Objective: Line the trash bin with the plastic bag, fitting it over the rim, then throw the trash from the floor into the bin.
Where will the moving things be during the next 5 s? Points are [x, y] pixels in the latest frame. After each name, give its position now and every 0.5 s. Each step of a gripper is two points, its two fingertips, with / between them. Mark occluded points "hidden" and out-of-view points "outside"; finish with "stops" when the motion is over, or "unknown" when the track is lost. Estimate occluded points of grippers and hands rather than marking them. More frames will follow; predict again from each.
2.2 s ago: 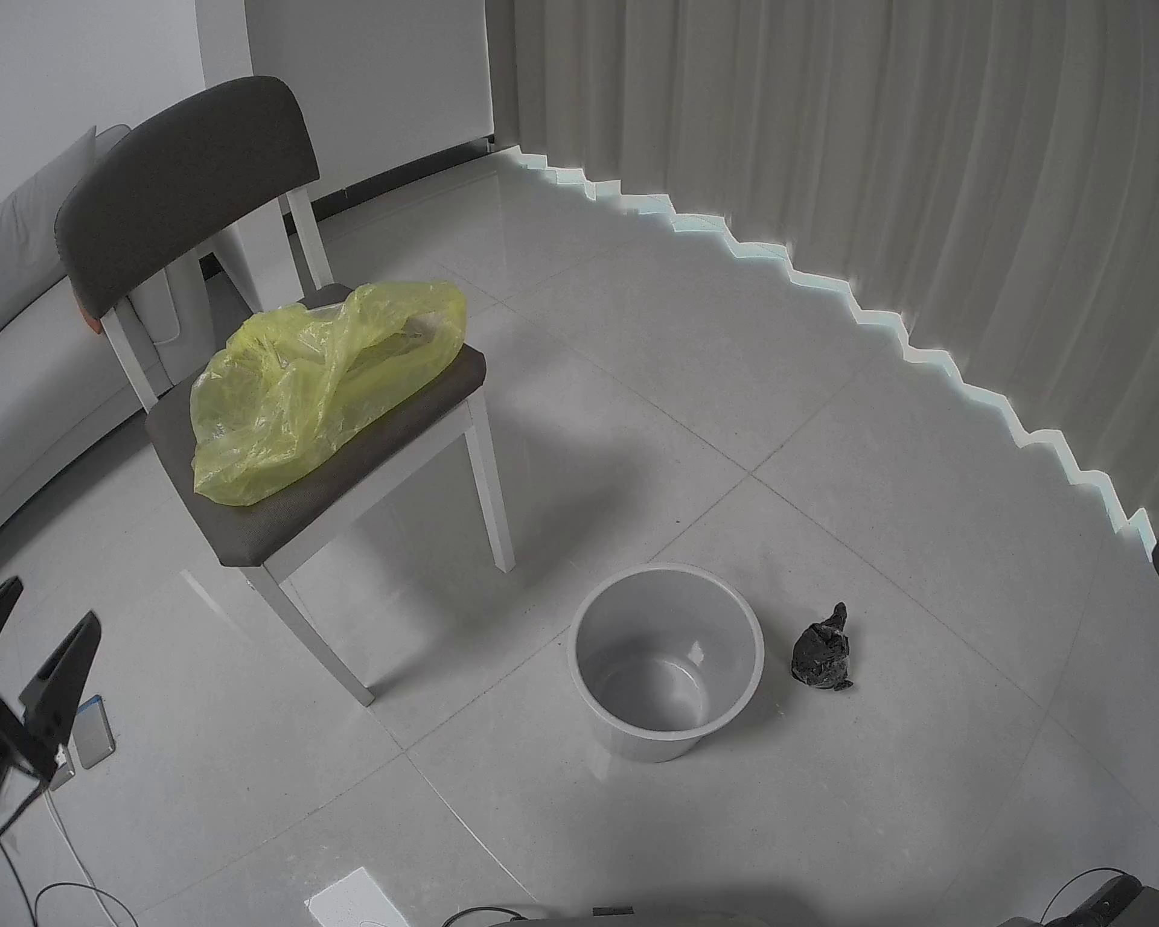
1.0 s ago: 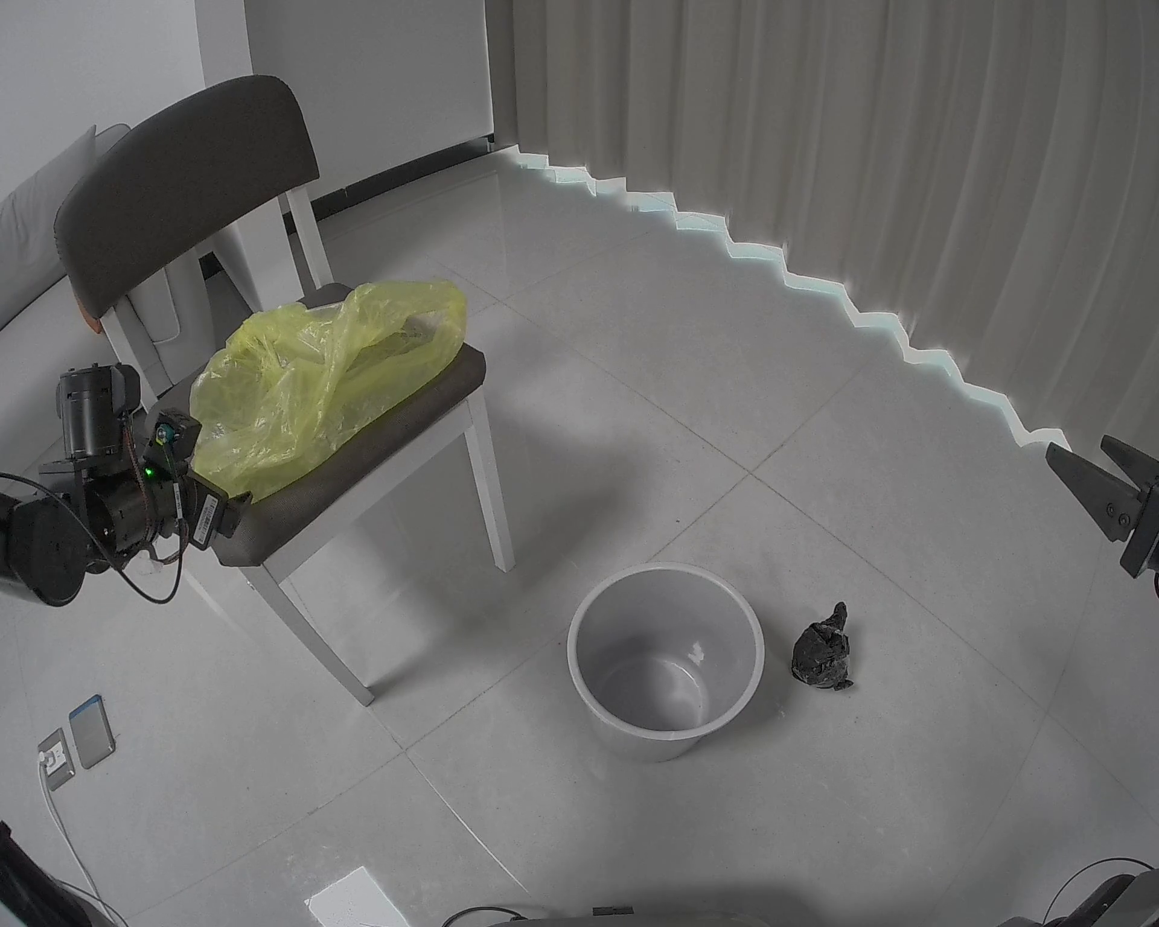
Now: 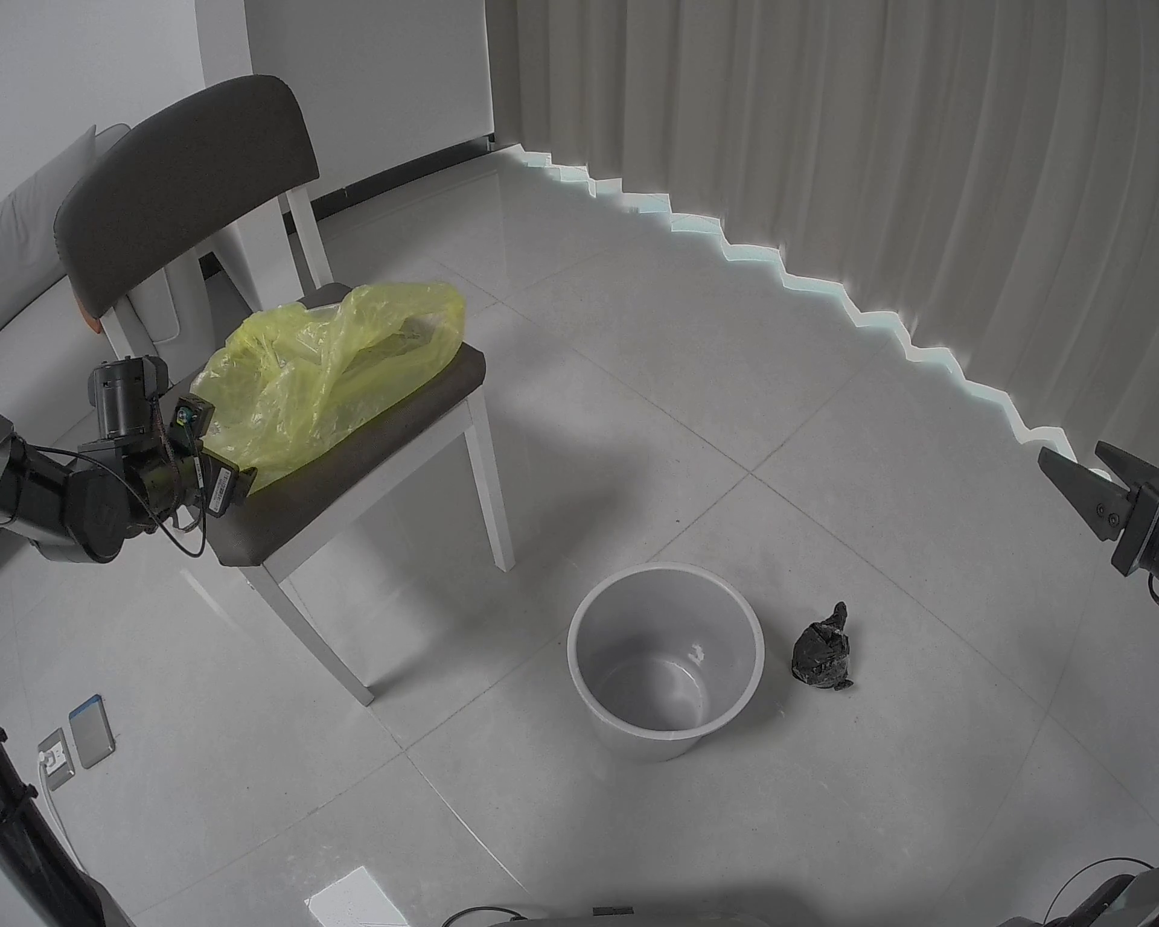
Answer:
yellow plastic bag: [319, 380] [317, 370] [319, 375] [321, 385] [321, 383] [345, 360] [426, 358] [541, 411] [573, 412] [550, 410] [553, 411]
robot's left gripper: [184, 438]/[254, 479] [218, 450]/[222, 452] [211, 450]/[234, 460] [185, 436]/[258, 468] [217, 446]/[221, 448] [249, 369]/[254, 371] [380, 246]/[384, 249] [425, 260]/[430, 264] [426, 263]/[430, 268] [427, 258]/[431, 263] [437, 243]/[442, 248]
robot's right gripper: [1045, 454]/[1098, 450] [1038, 462]/[1092, 458] [1036, 466]/[1091, 461] [1035, 468]/[1090, 463] [1034, 469]/[1089, 464] [993, 446]/[1048, 431] [882, 432]/[952, 418] [857, 385]/[923, 394] [892, 379]/[949, 392] [877, 330]/[933, 355] [820, 441]/[882, 450]

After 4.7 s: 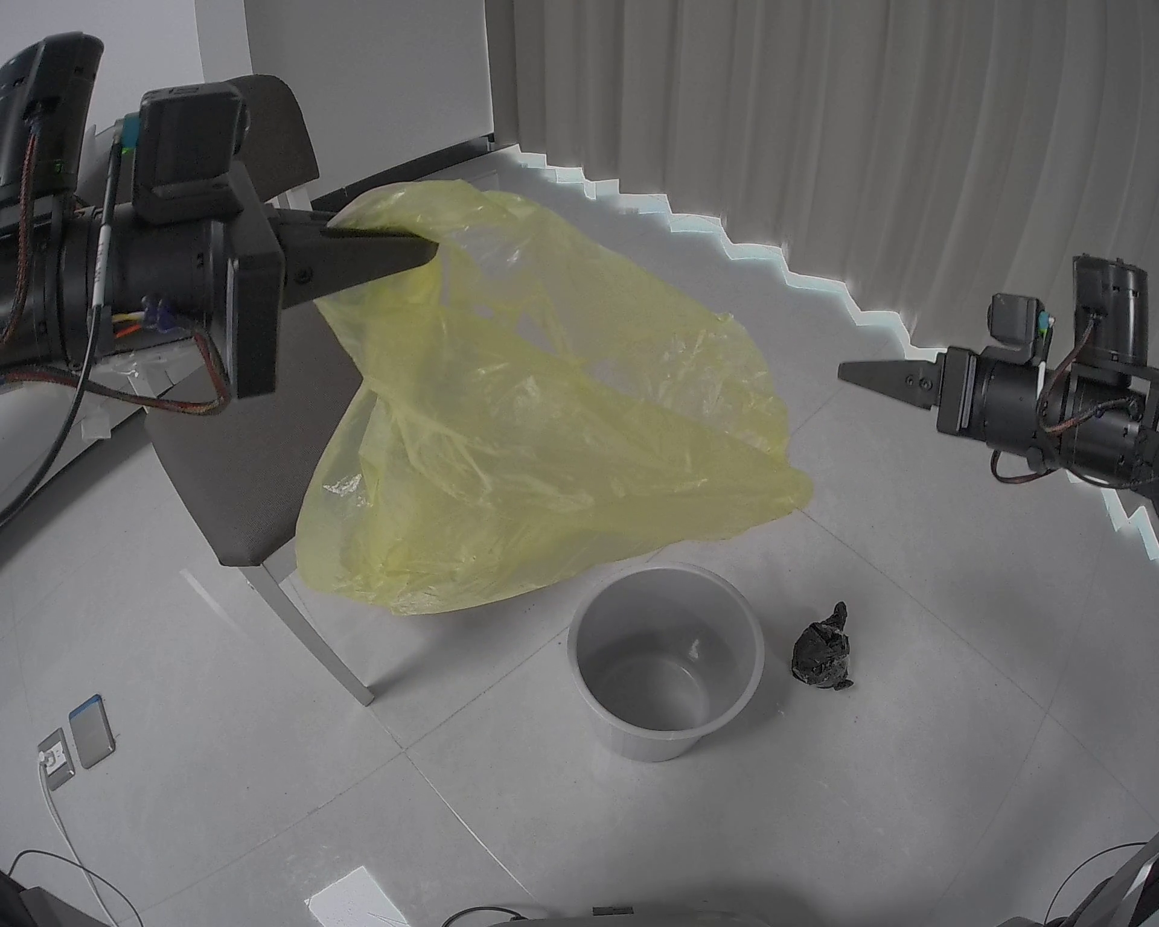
yellow plastic bag: [536, 415] [565, 409] [572, 402] [579, 404] [601, 409] [715, 507] [719, 551] [708, 590] [685, 618] [675, 643] [675, 667]
robot's left gripper: [431, 252]/[435, 257] [447, 237]/[451, 242] [455, 215]/[460, 220] [458, 219]/[463, 224] [454, 212]/[460, 213] [572, 428]/[578, 429] [615, 511]/[620, 511] [579, 559]/[584, 559] [565, 613]/[570, 613] [552, 664]/[557, 664] [542, 694]/[546, 694]
robot's right gripper: [842, 375]/[902, 394] [807, 441]/[870, 450] [786, 470]/[849, 476] [812, 488]/[815, 488] [826, 504]/[829, 504] [861, 540]/[864, 541] [857, 574]/[860, 574] [821, 592]/[824, 592] [773, 603]/[776, 602] [769, 645]/[772, 644] [795, 673]/[798, 672]

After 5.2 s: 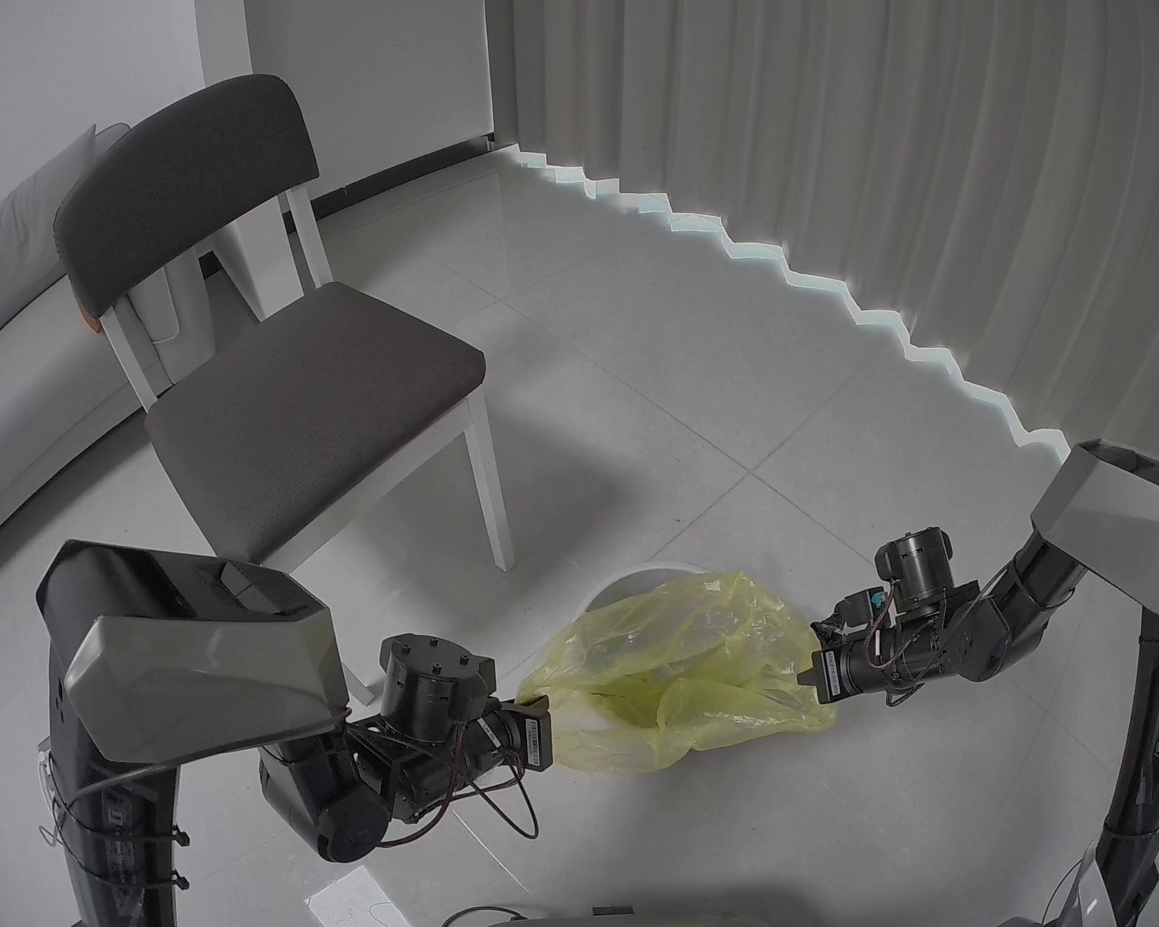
yellow plastic bag: [677, 675] [675, 676] [674, 677] [672, 677] [672, 668] [676, 666] [680, 662] [681, 652] [681, 637] [676, 639] [670, 648]
robot's left gripper: [542, 706]/[547, 706] [539, 722]/[544, 723] [546, 732]/[550, 733] [541, 692]/[545, 693] [543, 668]/[547, 669] [511, 660]/[577, 668] [485, 630]/[563, 636] [491, 604]/[570, 611] [501, 584]/[579, 589] [499, 583]/[573, 586] [476, 596]/[547, 600]
robot's right gripper: [800, 680]/[803, 680] [813, 692]/[816, 691] [802, 689]/[805, 688] [788, 669]/[791, 668] [780, 659]/[820, 650] [760, 618]/[820, 606] [740, 606]/[798, 593] [758, 577]/[761, 576] [750, 529]/[753, 528] [732, 540]/[736, 540] [724, 566]/[727, 566]

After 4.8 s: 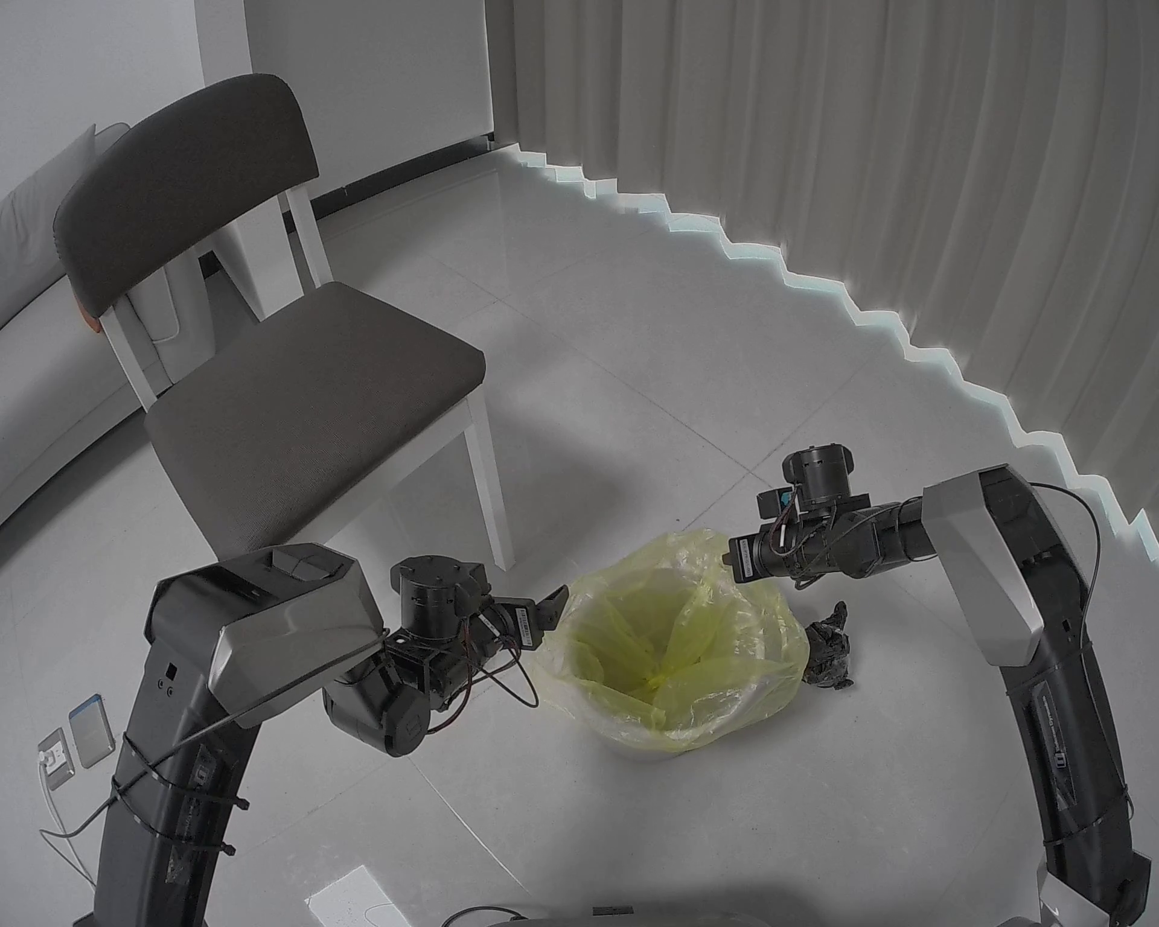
robot's left gripper: [490, 591]/[564, 596] [473, 614]/[544, 618] [477, 620]/[547, 624] [469, 616]/[541, 622] [458, 586]/[532, 590] [462, 592]/[540, 599] [488, 612]/[567, 629] [487, 602]/[561, 616] [485, 612]/[555, 626] [491, 615]/[562, 629] [495, 614]/[566, 629]
robot's right gripper: [725, 560]/[729, 559] [727, 578]/[730, 577] [717, 578]/[758, 570] [735, 590]/[795, 575] [760, 602]/[820, 585] [765, 607]/[826, 590] [757, 617]/[817, 598] [755, 614]/[814, 596] [757, 622]/[814, 604] [765, 596]/[823, 581] [770, 599]/[828, 583]

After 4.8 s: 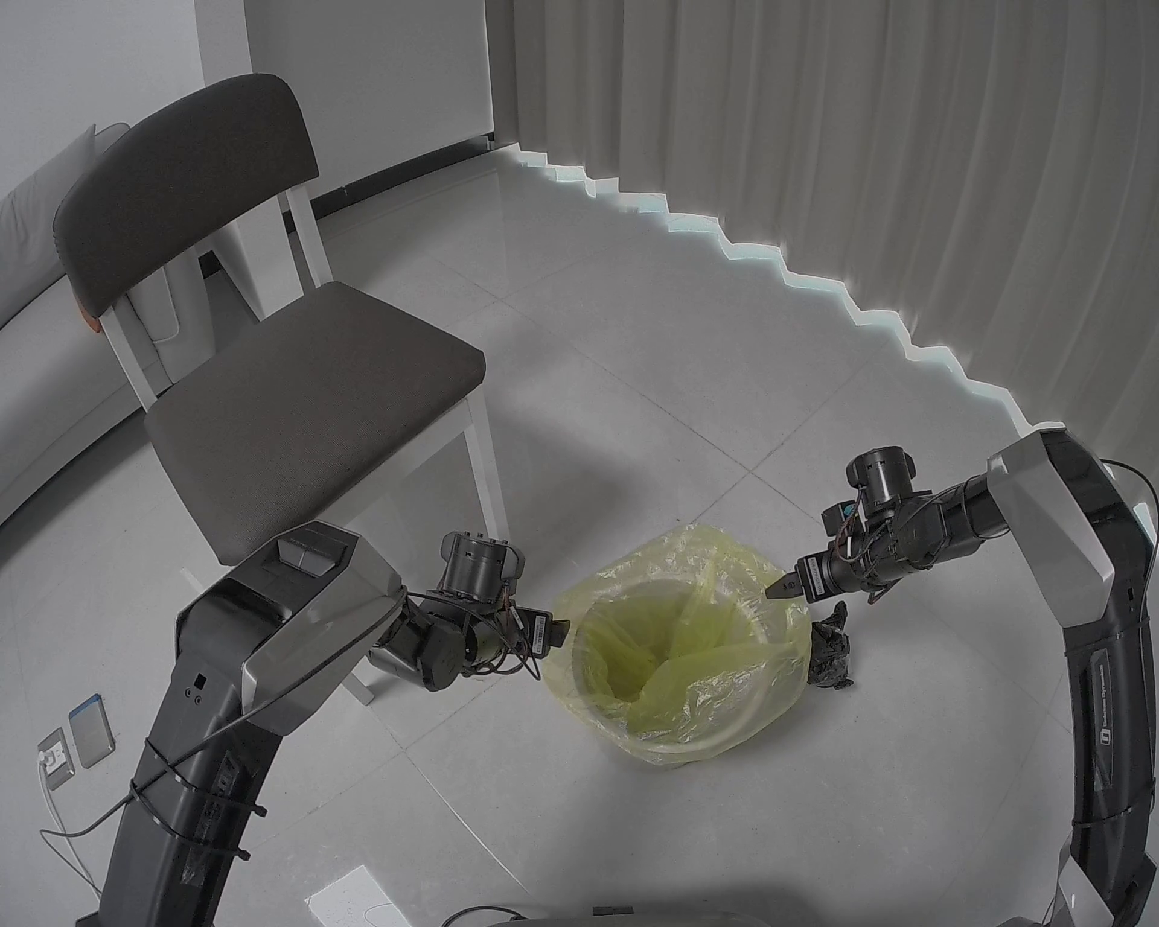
yellow plastic bag: [679, 646] [676, 664] [671, 676] stops
robot's left gripper: [493, 615]/[565, 630] [492, 614]/[562, 629] [493, 615]/[562, 630] [479, 600]/[551, 613] [468, 589]/[544, 602] [465, 594]/[547, 612] [453, 605]/[538, 629] [449, 615]/[534, 641] [463, 635]/[547, 662] [465, 650]/[548, 678] [461, 654]/[545, 683]
robot's right gripper: [770, 594]/[829, 579] [764, 612]/[821, 595] [768, 693]/[823, 674] [783, 624]/[840, 606] [781, 580]/[842, 559] [686, 612]/[752, 575] [655, 652]/[717, 611] [647, 703]/[706, 657] [638, 764]/[695, 707] [658, 798]/[714, 738] [672, 786]/[733, 728]

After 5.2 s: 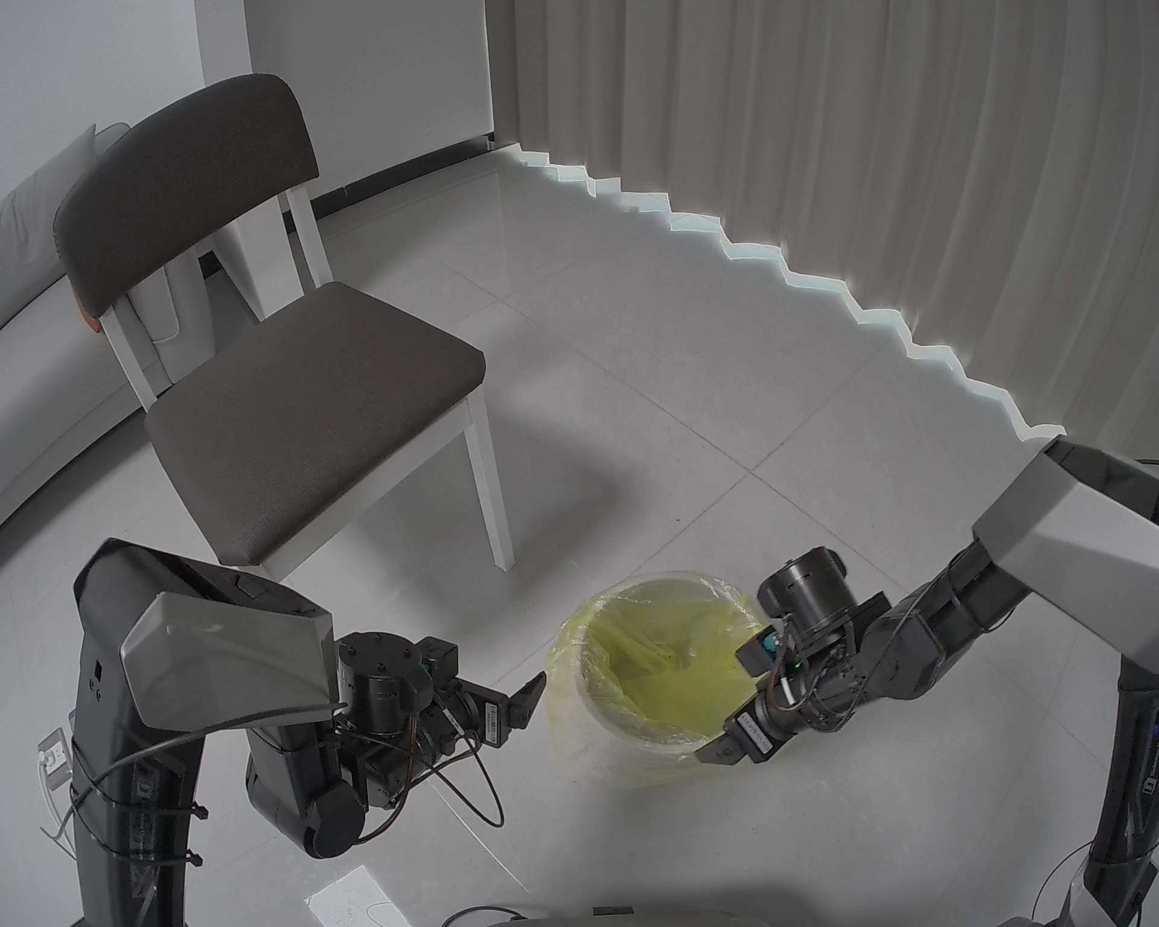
crumpled black trash: hidden [822, 654] [822, 654] [822, 654] [822, 654] [822, 654] [822, 654] [822, 654] [826, 654] [823, 627] [813, 541]
robot's left gripper: [458, 654]/[542, 683] [456, 658]/[540, 687] [453, 653]/[535, 681] [456, 658]/[538, 686] [456, 658]/[538, 686] [453, 659]/[534, 687] [453, 668]/[534, 696] [454, 674]/[534, 702] [454, 679]/[534, 707] [449, 678]/[530, 706] [420, 661]/[507, 691]
robot's right gripper: [702, 755]/[765, 702] [769, 714]/[827, 663] [766, 693]/[820, 645] [774, 691]/[828, 645] [813, 661]/[867, 623] [817, 648]/[869, 615] [804, 640]/[855, 609] [801, 645]/[851, 615] [825, 631]/[828, 629] [841, 588]/[844, 586] [801, 499]/[804, 496]

